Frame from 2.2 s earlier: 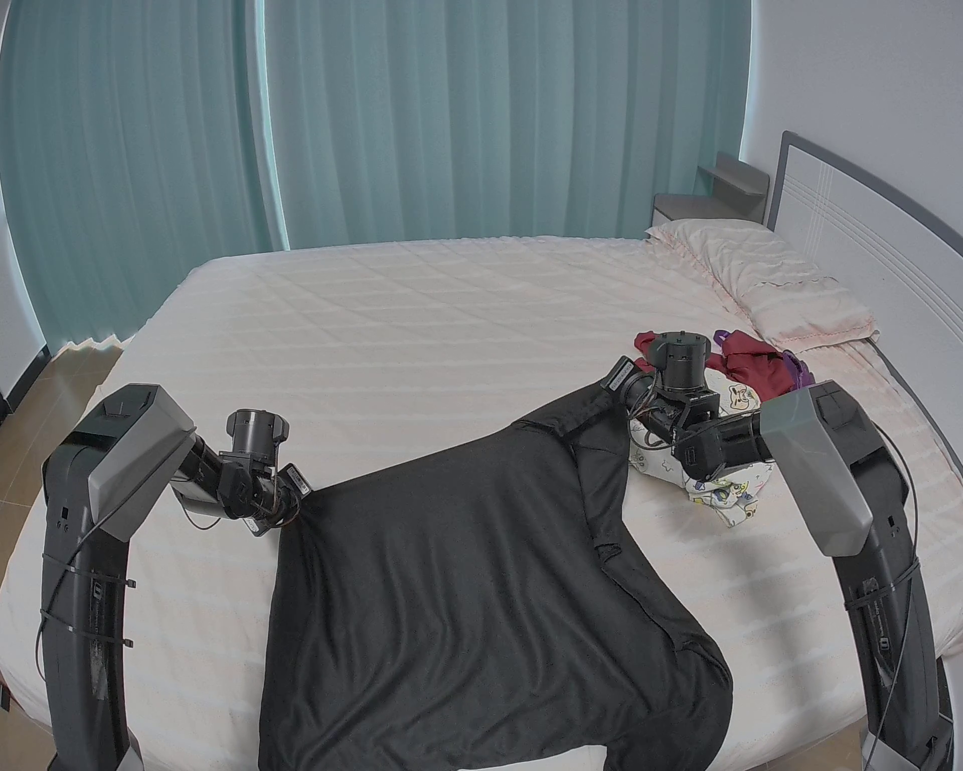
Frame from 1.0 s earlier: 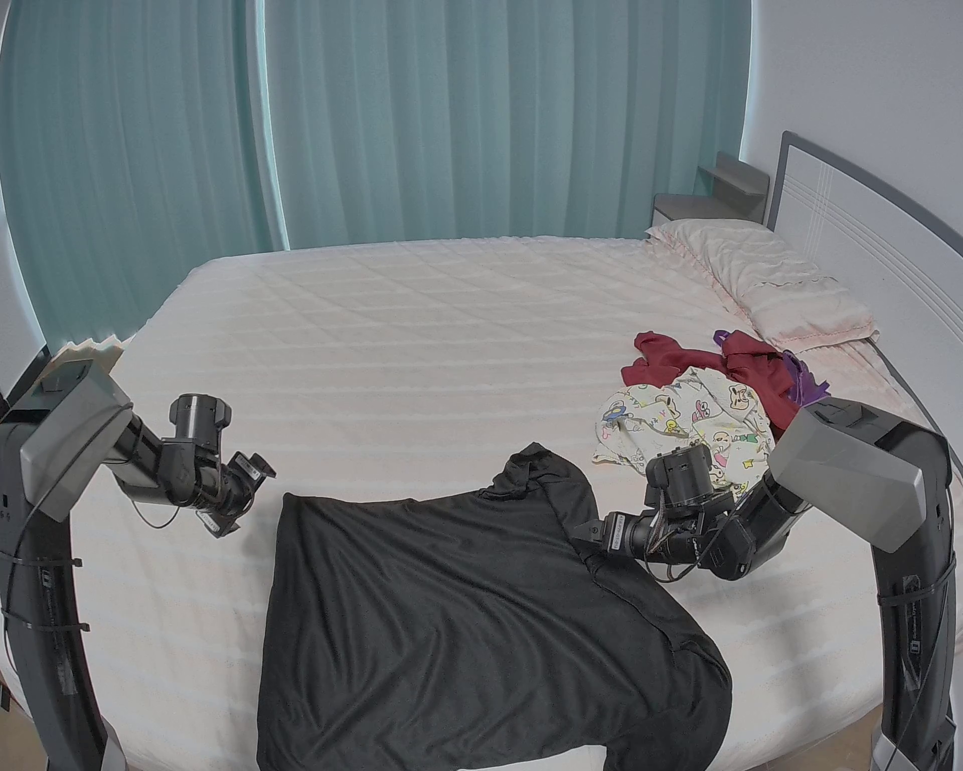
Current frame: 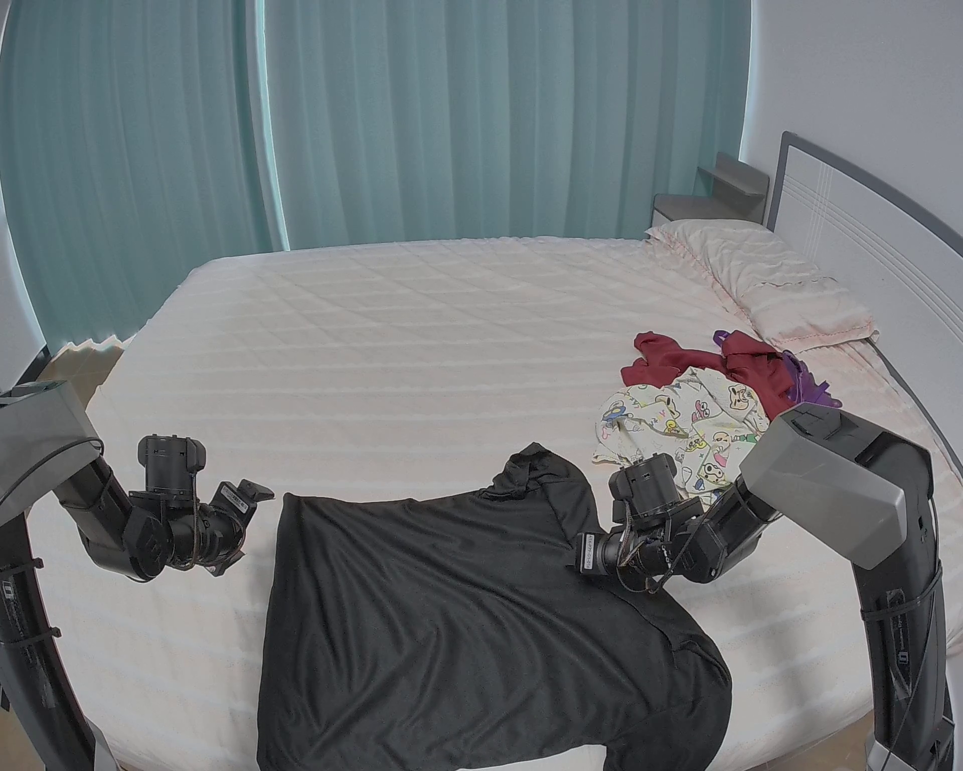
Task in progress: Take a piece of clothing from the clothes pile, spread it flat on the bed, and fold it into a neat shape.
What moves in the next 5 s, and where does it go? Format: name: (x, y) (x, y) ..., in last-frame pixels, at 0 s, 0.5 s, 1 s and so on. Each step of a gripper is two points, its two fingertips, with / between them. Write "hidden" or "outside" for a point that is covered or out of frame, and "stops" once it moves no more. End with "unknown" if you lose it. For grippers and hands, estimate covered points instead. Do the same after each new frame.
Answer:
black T-shirt: (486, 626) (491, 625) (495, 623) (499, 620) (504, 614) (506, 613) (504, 601) (503, 558) (503, 524) stops
robot's left gripper: (241, 552)/(271, 497) (243, 554)/(273, 499) (249, 563)/(280, 509) (251, 566)/(282, 513) (254, 572)/(286, 519) (256, 578)/(290, 526) (261, 591)/(301, 541) (257, 607)/(302, 557) (269, 640)/(322, 604) (283, 656)/(343, 633) (315, 647)/(318, 646)
robot's right gripper: (568, 556)/(595, 559) (618, 521)/(621, 522) (674, 484)/(677, 485) (686, 478)/(689, 479) (696, 472)/(699, 473) (681, 473)/(719, 493) (697, 484)/(744, 509) (717, 501)/(762, 529) (717, 526)/(760, 557) (697, 576)/(743, 601) (671, 625)/(721, 641)

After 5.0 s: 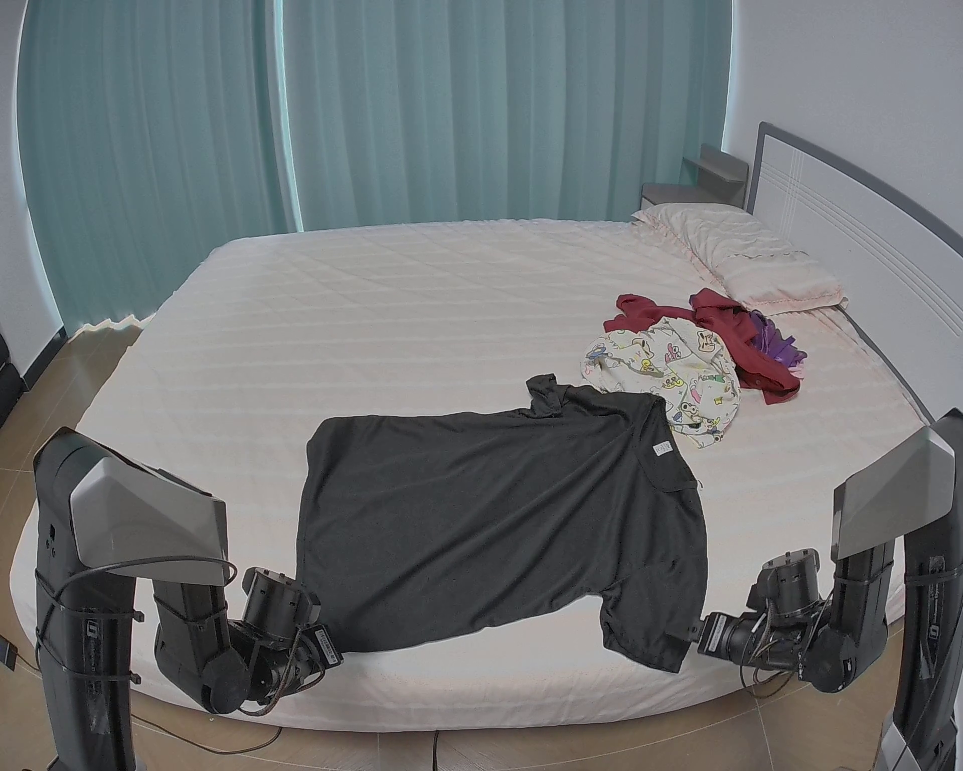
black T-shirt: (503, 521) (503, 521) (503, 522) (506, 527) (510, 541) (508, 550) (507, 552) (507, 551) (507, 551) (507, 567) (507, 580)
robot's left gripper: (315, 647)/(318, 646) (313, 650)/(317, 649) (312, 651)/(316, 650) (310, 656)/(313, 655) (294, 669)/(297, 668) (284, 684)/(288, 683) (273, 694)/(290, 692) (246, 677)/(310, 666) (233, 618)/(290, 595) (237, 622)/(293, 598) (240, 628)/(296, 604)
robot's right gripper: (671, 625)/(721, 641) (644, 647)/(701, 650) (662, 656)/(673, 656) (697, 670)/(700, 670) (720, 690)/(723, 690) (724, 700)/(727, 700) (713, 701)/(739, 698) (696, 675)/(752, 678) (704, 602)/(755, 615) (725, 591)/(780, 605) (721, 590)/(776, 605)

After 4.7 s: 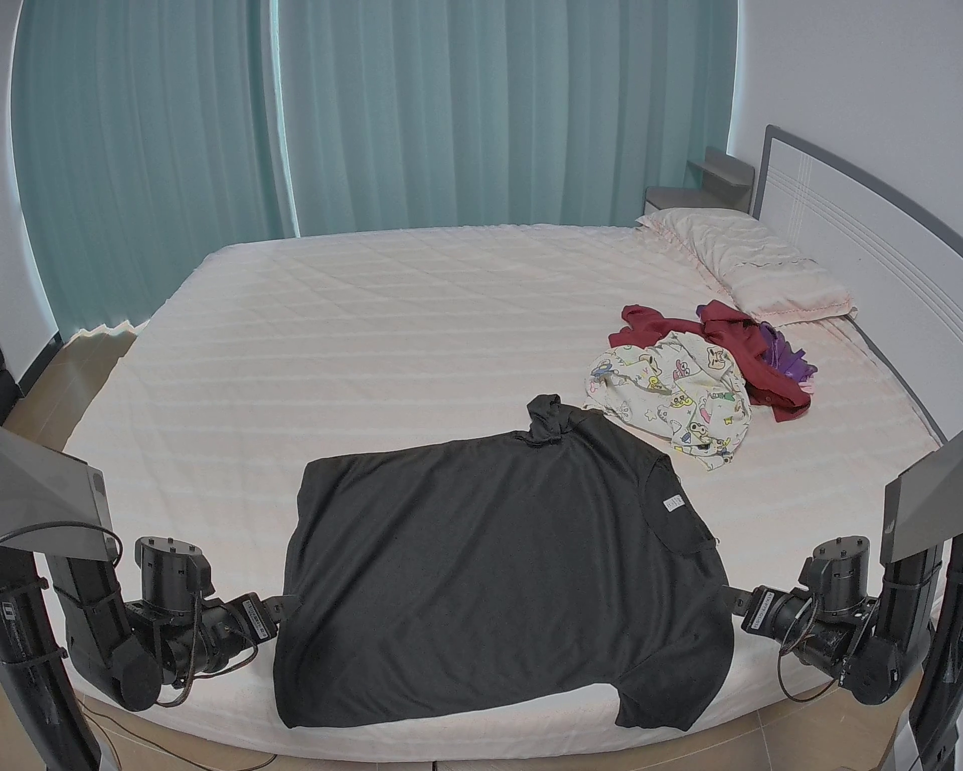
black T-shirt: (507, 578) (507, 581) (507, 581) (508, 595) (510, 609) (516, 621) (524, 633) stops
robot's left gripper: (239, 625)/(295, 601) (240, 629)/(296, 605) (241, 630)/(296, 606) (241, 630)/(297, 607) (241, 631)/(297, 607) (242, 634)/(296, 608) (243, 636)/(297, 609) (249, 637)/(300, 607) (262, 639)/(308, 603) (263, 641)/(308, 603) (262, 628)/(305, 589)
robot's right gripper: (726, 590)/(780, 604) (718, 591)/(773, 606) (716, 593)/(772, 607) (715, 592)/(770, 606) (707, 599)/(763, 611) (701, 603)/(759, 614) (666, 542)/(722, 559) (614, 496)/(666, 524) (578, 460)/(627, 493) (558, 458)/(605, 489) (576, 448)/(624, 479)

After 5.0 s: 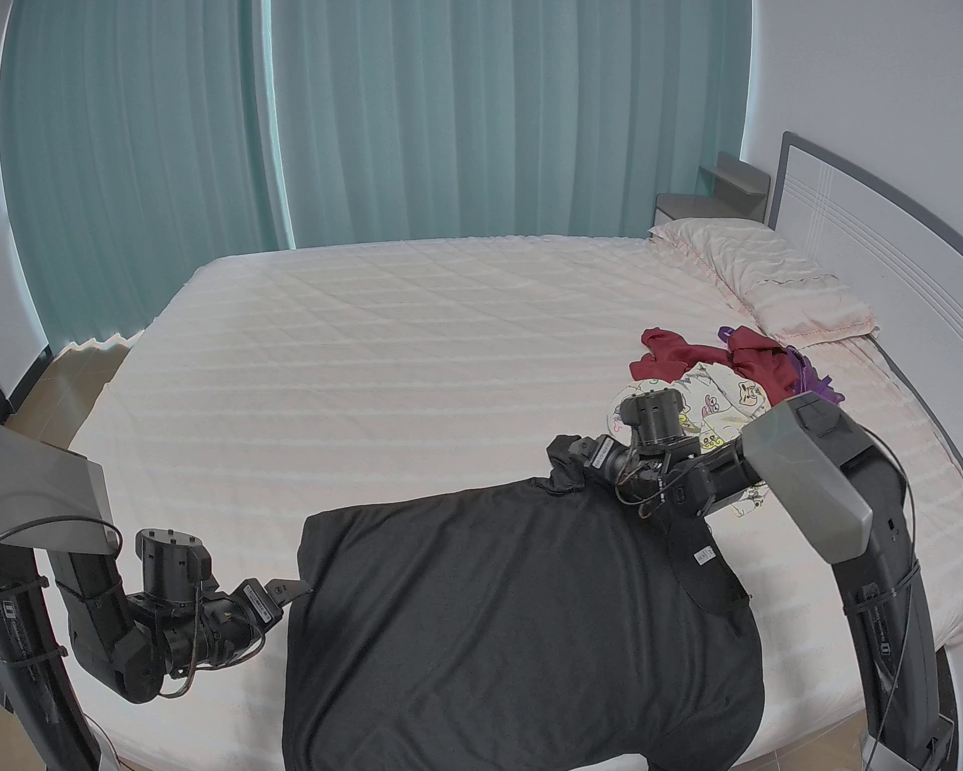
black T-shirt: (525, 635) (525, 635) (525, 635) (525, 635) (525, 635) (525, 634) (525, 634) (525, 634) (525, 629) (520, 621) (518, 613)
robot's left gripper: (262, 628)/(305, 589) (269, 549)/(313, 504) (287, 510)/(333, 475) (315, 518)/(332, 505) (310, 511)/(313, 509) (301, 507)/(303, 505) (311, 530)/(339, 509) (316, 538)/(355, 514) (325, 513)/(327, 511) (295, 469)/(298, 467) (296, 482)/(299, 479)
robot's right gripper: (576, 448)/(624, 479) (632, 455)/(681, 480) (646, 465)/(695, 486) (637, 471)/(687, 486) (616, 478)/(668, 479) (642, 473)/(645, 473) (648, 479)/(650, 480) (648, 480)/(651, 481) (649, 470)/(651, 471) (653, 455)/(655, 456) (655, 444)/(658, 445)

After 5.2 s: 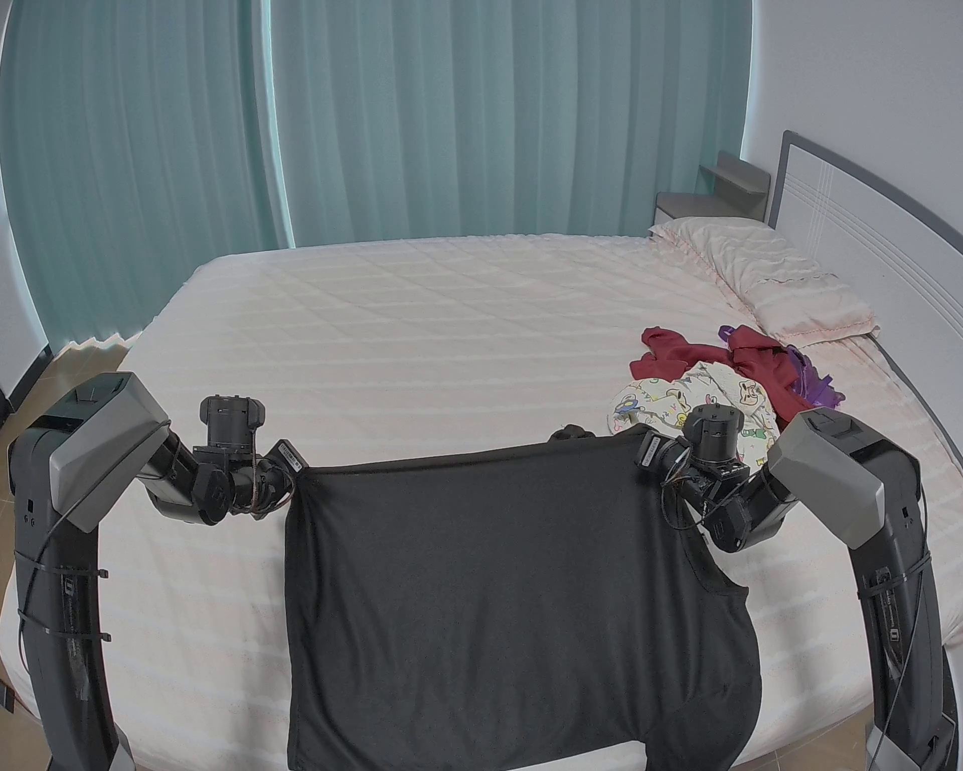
black T-shirt: (518, 610) (518, 613) (521, 617) (521, 617) (522, 590) (521, 550) (521, 533) stops
robot's left gripper: (295, 477)/(297, 475) (295, 485)/(297, 483) (282, 506)/(324, 470) (264, 517)/(306, 478) (253, 626)/(301, 587) (259, 655)/(312, 624) (288, 661)/(348, 636) (306, 653)/(345, 638) (327, 629)/(331, 627) (322, 638)/(325, 636) (322, 640)/(325, 639)
robot's right gripper: (655, 435)/(658, 436) (653, 450)/(656, 451) (631, 438)/(679, 455) (661, 441)/(709, 460) (696, 505)/(745, 527) (705, 519)/(753, 543) (691, 521)/(739, 546) (687, 534)/(736, 557) (705, 580)/(754, 594) (701, 567)/(744, 582) (712, 520)/(715, 521)

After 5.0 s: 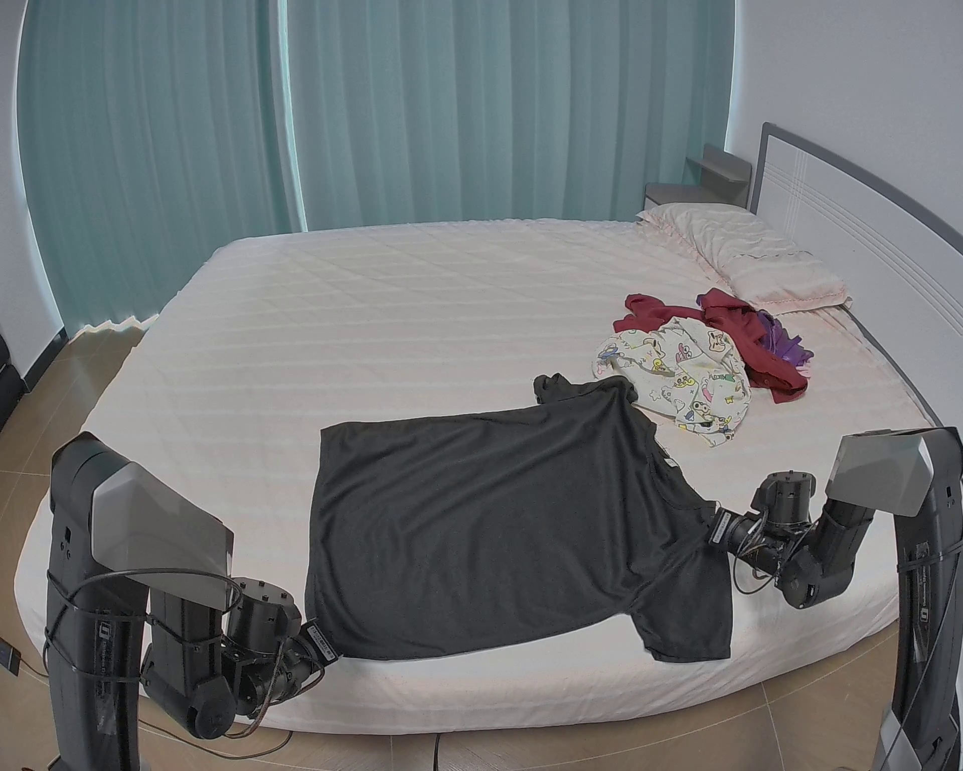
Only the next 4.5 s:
black T-shirt: (519, 527) (516, 524) (516, 524) (516, 524) (516, 524) (518, 528) (524, 534) (527, 542) (526, 555) (523, 568)
robot's left gripper: (322, 640)/(325, 639) (322, 640)/(325, 639) (322, 641)/(325, 639) (323, 641)/(326, 640) (323, 642)/(326, 641) (322, 642)/(325, 641) (316, 636)/(319, 634) (301, 655)/(305, 654) (290, 683)/(293, 682) (277, 707)/(281, 707)
robot's right gripper: (712, 520)/(715, 521) (680, 501)/(699, 507) (699, 509)/(744, 530) (693, 568)/(740, 586) (686, 597)/(730, 611) (720, 617)/(722, 618) (745, 626)/(747, 627) (754, 655)/(758, 655) (752, 684)/(756, 684) (759, 701)/(762, 700)

